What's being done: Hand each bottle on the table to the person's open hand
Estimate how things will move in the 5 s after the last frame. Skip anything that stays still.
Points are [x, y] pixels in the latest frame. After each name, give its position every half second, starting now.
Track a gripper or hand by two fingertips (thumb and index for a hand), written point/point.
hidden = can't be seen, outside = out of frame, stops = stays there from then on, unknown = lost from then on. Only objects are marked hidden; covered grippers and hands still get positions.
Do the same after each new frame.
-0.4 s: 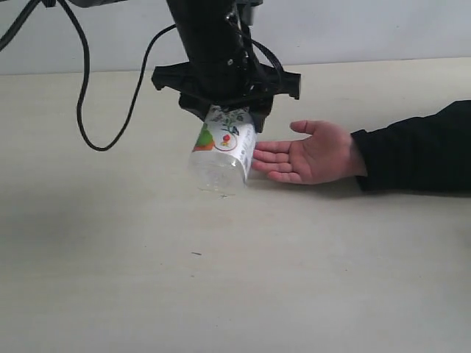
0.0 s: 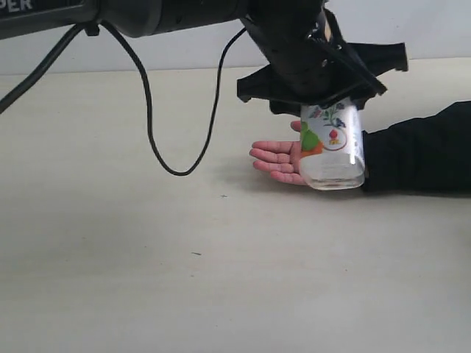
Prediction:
clear plastic bottle with fruit label: [330, 134] [329, 137] [328, 139] [327, 142] [315, 143] [319, 138] [308, 140] [411, 115] hidden hidden hidden
person's hand: [291, 125]/[252, 145] [293, 126]/[255, 142] [295, 126]/[258, 140] [297, 126]/[261, 138] [300, 127]/[256, 142] [291, 128]/[254, 137] [298, 124]/[261, 132] [364, 73]/[394, 111] outside outside outside
robot's left gripper: [319, 118]/[376, 110] [345, 57]/[404, 33] [332, 125]/[376, 104] [321, 145]/[361, 127] [312, 150]/[362, 127] [307, 138]/[373, 112] [355, 78]/[403, 71] [334, 55]/[336, 55] [185, 39]/[187, 40] [80, 18]/[82, 19] [79, 18]/[81, 19]

